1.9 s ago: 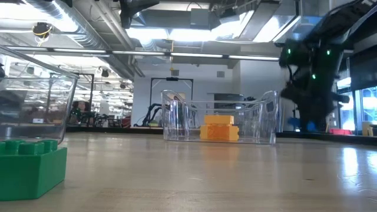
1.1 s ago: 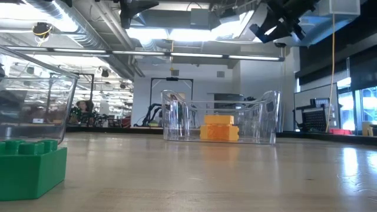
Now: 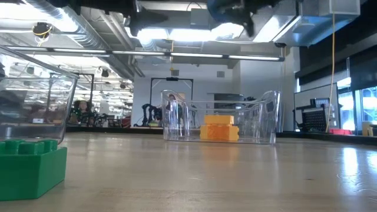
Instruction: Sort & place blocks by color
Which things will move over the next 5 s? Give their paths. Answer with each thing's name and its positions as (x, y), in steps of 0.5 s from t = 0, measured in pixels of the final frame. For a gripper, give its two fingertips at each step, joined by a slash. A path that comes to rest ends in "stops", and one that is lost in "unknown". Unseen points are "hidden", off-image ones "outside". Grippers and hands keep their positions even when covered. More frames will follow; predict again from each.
blue toy brick: (217, 9) (201, 3) hidden hidden hidden (177, 2) (162, 1) hidden (81, 5) hidden hidden
robot's left gripper: (169, 17)/outside (177, 2)/outside outside outside outside outside outside outside outside outside outside
robot's right gripper: (211, 11)/(214, 21) outside/(195, 7) outside outside outside outside outside/(227, 18) outside/(230, 13) outside/(230, 14) outside/(231, 17) (229, 1)/(231, 17)

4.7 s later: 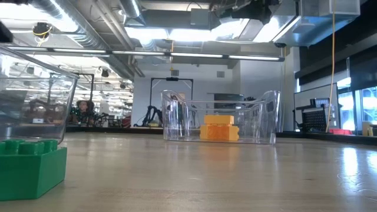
robot's left gripper: outside outside outside outside (2, 58)/outside (97, 25)/outside outside outside outside outside outside
robot's right gripper: outside/(231, 17) (229, 1)/(231, 18) (228, 2)/(232, 18) (228, 2)/(232, 18) (228, 2)/(232, 18) (228, 2)/(232, 18) (228, 2)/(231, 18) (229, 0)/(231, 17) (229, 0)/(231, 17) (233, 11)/(237, 28) (237, 13)/(241, 32)

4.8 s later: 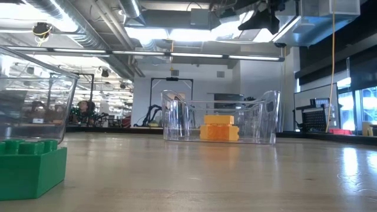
robot's right gripper: (234, 10)/(238, 29) (236, 20)/(241, 38) (233, 33)/(239, 49) (233, 33)/(240, 49) (234, 34)/(240, 50) (237, 38)/(243, 53) (237, 37)/(243, 53) (237, 37)/(243, 53) (230, 24)/(233, 41) (226, 13)/(227, 32) (223, 9)/(225, 29)

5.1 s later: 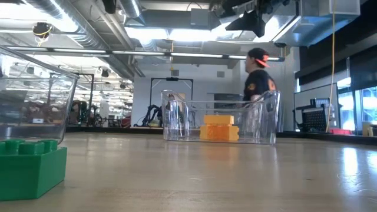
robot's left gripper: outside outside outside outside outside (26, 30)/(10, 11) outside outside outside outside outside

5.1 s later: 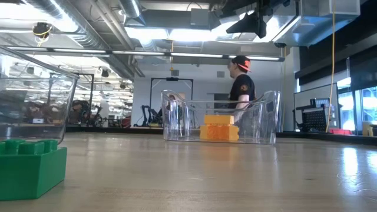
robot's left gripper: outside outside outside outside outside (64, 122)/outside (56, 157)/outside (66, 175)/outside (80, 173)/outside (78, 176)/outside (49, 186)/outside

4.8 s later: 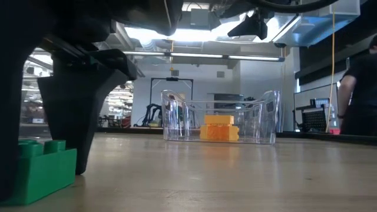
green toy brick: (35, 172) (24, 162) hidden hidden hidden hidden hidden hidden hidden (178, 2) (179, 4)
robot's left gripper: (57, 183)/outside (37, 177)/outside (135, 44)/(132, 35) outside outside (99, 10)/(102, 2) outside outside outside outside outside
robot's right gripper: (225, 18)/(228, 36) (225, 19)/(229, 37) (226, 21)/(230, 38) (228, 22)/(231, 39) (227, 22)/(231, 39) (225, 20)/(229, 38) (198, 17)/(205, 38) outside/(183, 22) outside/(169, 12) outside/(168, 15) outside/(168, 11)

